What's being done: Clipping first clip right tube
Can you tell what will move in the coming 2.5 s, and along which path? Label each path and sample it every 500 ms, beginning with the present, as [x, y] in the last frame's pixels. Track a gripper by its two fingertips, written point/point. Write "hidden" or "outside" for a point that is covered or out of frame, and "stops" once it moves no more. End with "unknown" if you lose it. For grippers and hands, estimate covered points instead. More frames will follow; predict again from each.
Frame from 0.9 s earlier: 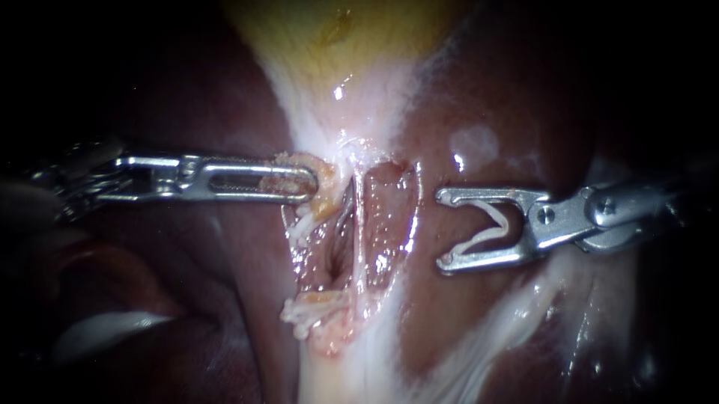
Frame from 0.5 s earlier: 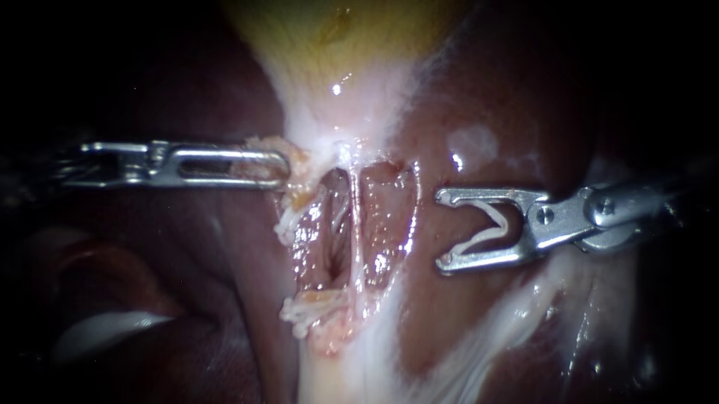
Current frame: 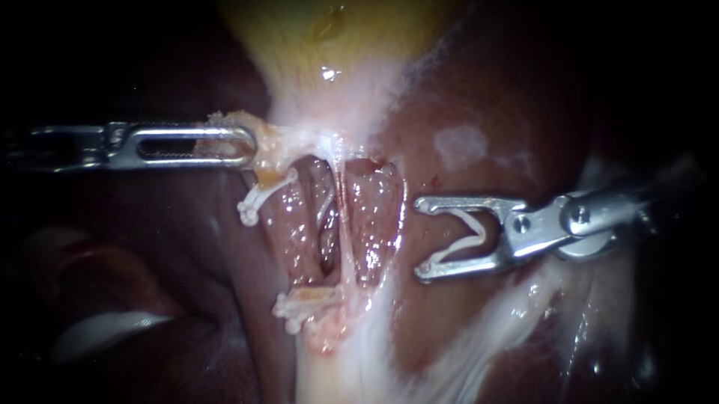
white surgical clip: [458, 236] [421, 253] [384, 270] [347, 287] [344, 286] [342, 284]
right gripper: [417, 204]/[418, 273] [380, 225]/[383, 288] [344, 246]/[348, 304] [308, 267]/[312, 320] [306, 274]/[310, 310] [305, 280]/[309, 299]

